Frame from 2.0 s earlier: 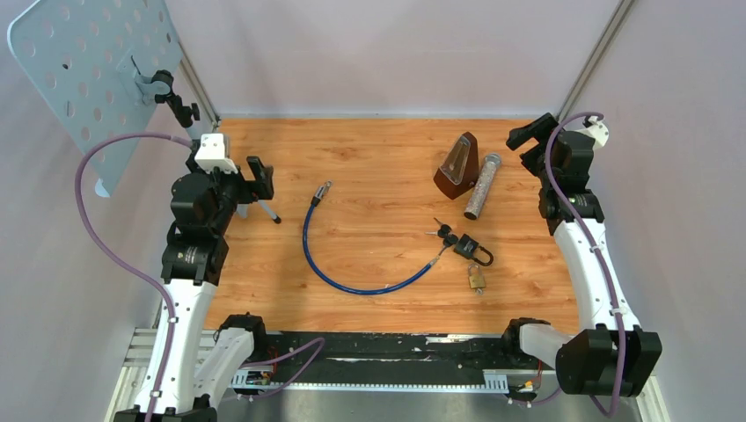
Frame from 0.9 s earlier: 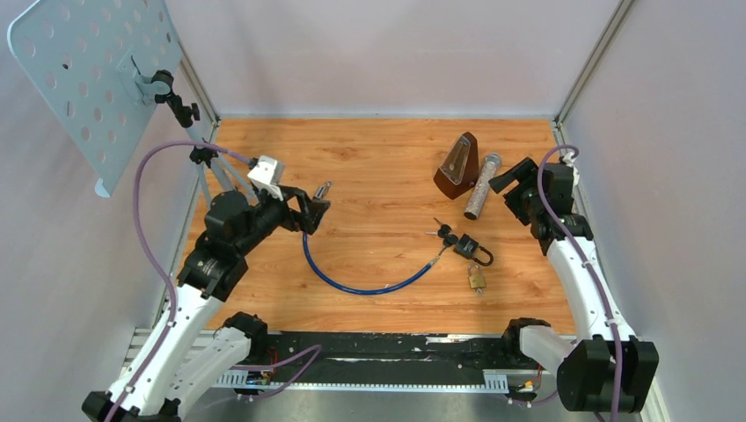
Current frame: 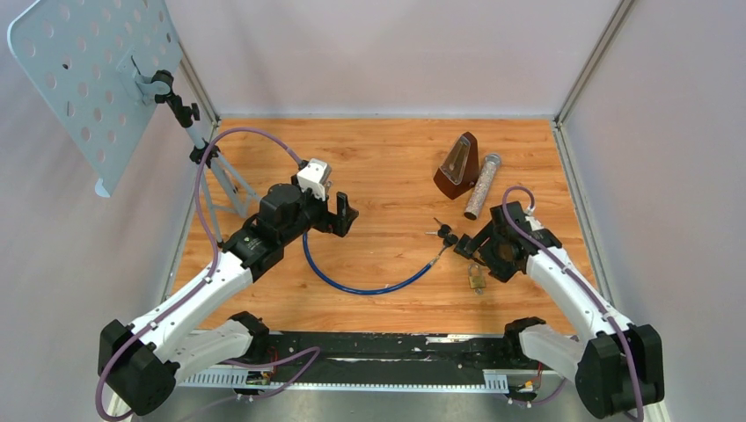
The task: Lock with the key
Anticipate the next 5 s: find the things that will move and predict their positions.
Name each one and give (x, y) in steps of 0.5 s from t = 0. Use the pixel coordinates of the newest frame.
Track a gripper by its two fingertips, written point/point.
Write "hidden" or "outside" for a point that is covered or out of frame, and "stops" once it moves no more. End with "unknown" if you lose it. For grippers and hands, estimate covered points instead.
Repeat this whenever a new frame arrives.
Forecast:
brass padlock: (476, 276) (476, 276) (473, 275) (466, 273) (441, 223) (408, 183) (393, 176) (390, 171) (383, 169) (380, 168) (383, 174)
small silver key: (480, 291) (480, 291) (471, 290) (462, 287) (435, 236) (400, 196) (385, 185) hidden hidden hidden hidden
robot's left gripper: (329, 199)/(357, 211) (327, 199)/(356, 212) (324, 200)/(353, 212) (322, 201)/(352, 212) (331, 193)/(358, 205) (367, 180)/(388, 196) (372, 170)/(394, 180) (375, 171)/(388, 175) (383, 178)/(386, 178) (377, 178)/(377, 178) (381, 184)/(381, 184)
robot's right gripper: (469, 252)/(489, 272) (468, 264)/(492, 279) (459, 271)/(482, 280) (462, 270)/(474, 277) (437, 217)/(447, 226) (406, 172)/(412, 184) (389, 166)/(396, 178) (388, 160)/(393, 173) (384, 159)/(389, 172) (381, 153)/(397, 179) (395, 163)/(407, 158)

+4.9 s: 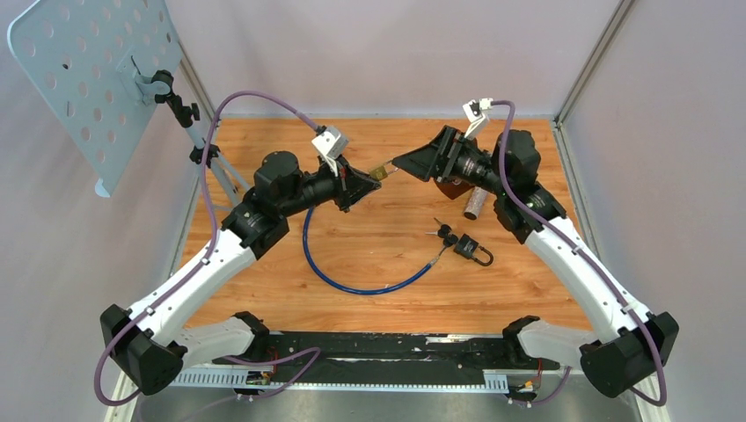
brass padlock: (382, 171) (387, 185) (388, 190) (390, 189) (391, 187) (391, 185) stops
robot's left gripper: (380, 182)/(380, 182) (383, 195)/(383, 195) (384, 200)/(384, 200) (384, 188)/(388, 210) (384, 170)/(389, 204) (393, 179)/(395, 198) (395, 188)/(395, 192) (384, 176)/(386, 187) (386, 176)/(387, 192) (388, 179)/(389, 190) (390, 185)/(390, 185)
robot's right gripper: (394, 160)/(409, 161) (400, 181)/(407, 168) (402, 190)/(405, 181) (402, 186)/(403, 184) (408, 176)/(409, 174) (406, 174)/(406, 172) stops

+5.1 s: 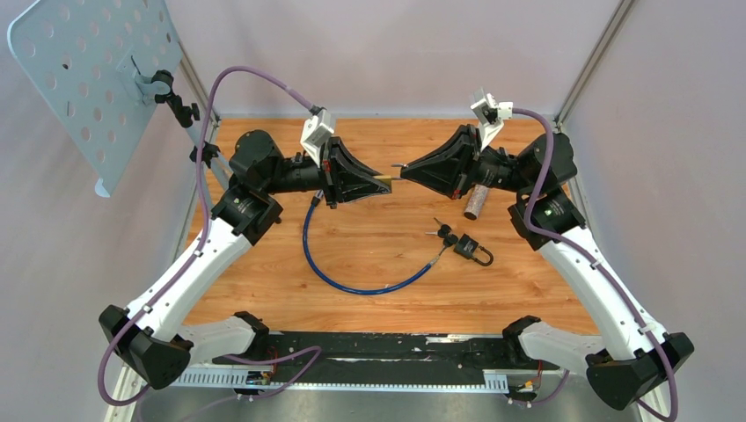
robot's right gripper: (402, 171)/(402, 169) (403, 167)/(414, 145) (401, 154)/(408, 144) (393, 165)/(397, 156) (392, 166)/(394, 163) (407, 190)/(412, 172) (397, 192)/(400, 175) (393, 185)/(393, 183) (390, 186)/(395, 166) (396, 181)/(397, 177) (398, 188)/(399, 180)

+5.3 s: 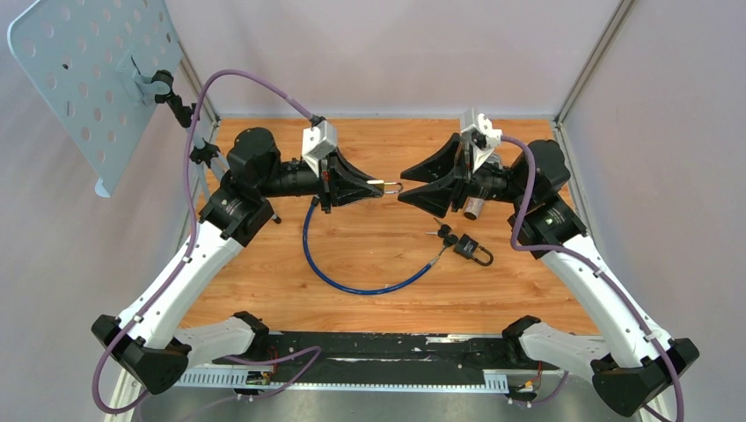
brass padlock: (384, 188) (384, 192) (383, 192) (379, 188) (374, 184) (371, 179) (364, 173) (367, 166) (370, 164) (374, 158) (377, 145)
robot's left gripper: (382, 189)/(382, 189) (382, 195)/(382, 195) (382, 194)/(382, 194) (382, 191)/(382, 191) (378, 188)/(378, 188) (378, 184)/(378, 184) (374, 177)/(374, 177) (373, 168)/(373, 168) (376, 170)/(376, 170) (376, 153)/(376, 153) (380, 143)/(380, 143)
robot's right gripper: (399, 194)/(401, 175) (400, 196)/(401, 186) (397, 195)/(397, 190) (394, 192)/(394, 190) (386, 186)/(386, 184) (380, 183)/(380, 180) (369, 178)/(370, 175) (367, 168)/(368, 166) (393, 186)/(405, 164) (390, 150)/(397, 146) (384, 133)/(386, 134)

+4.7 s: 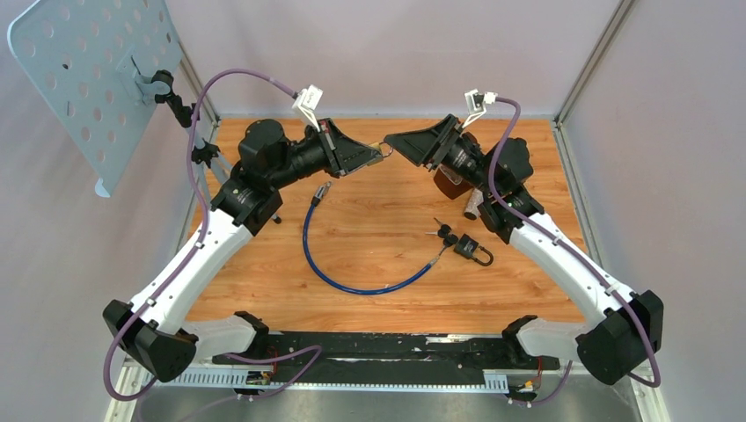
brass padlock: (377, 153) (377, 138) (376, 137) (378, 139) (377, 147) (376, 155) (381, 161) (391, 139) (383, 156) (375, 175) (369, 186)
small silver key: hidden hidden hidden (362, 150) hidden hidden (364, 175) (358, 190) (357, 187) (356, 183) (355, 181)
robot's left gripper: (380, 152)/(380, 152) (379, 139)/(379, 139) (373, 137)/(380, 136) (363, 147)/(370, 150) (367, 156)/(370, 161) (367, 168)/(367, 169) (363, 183)/(363, 183) (360, 184)/(360, 184) (357, 172)/(357, 172) (359, 167)/(359, 167) (350, 177)/(356, 176)
robot's right gripper: (386, 136)/(391, 137) (382, 132)/(383, 132) (382, 127)/(382, 128) (386, 129)/(386, 129) (385, 138)/(385, 138) (383, 144)/(383, 144) (391, 152)/(392, 151) (397, 131)/(398, 131) (376, 170)/(377, 170) (368, 182)/(370, 182) (371, 177)/(373, 178)

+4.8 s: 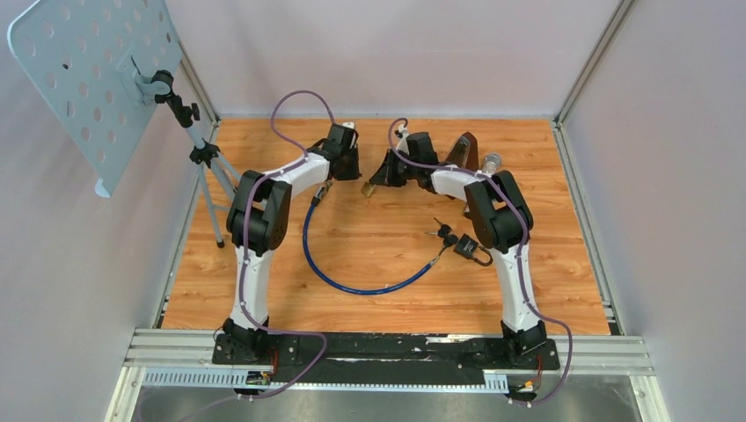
black padlock: (472, 249) (472, 249) (472, 249) (472, 249) (472, 249) (472, 249) (472, 249) (471, 249) (464, 242) stops
robot's left gripper: (355, 176)/(355, 176) (340, 178)/(357, 174) (342, 168)/(365, 166) (358, 177)/(381, 180) (358, 183)/(381, 185) stops
robot's right gripper: (373, 181)/(374, 181) (366, 174)/(376, 178) (386, 159)/(402, 161) (426, 202)/(449, 203) (481, 233)/(504, 253) (487, 256)/(499, 271) (483, 254)/(492, 265) (479, 250)/(488, 259) (475, 251)/(476, 253) stops

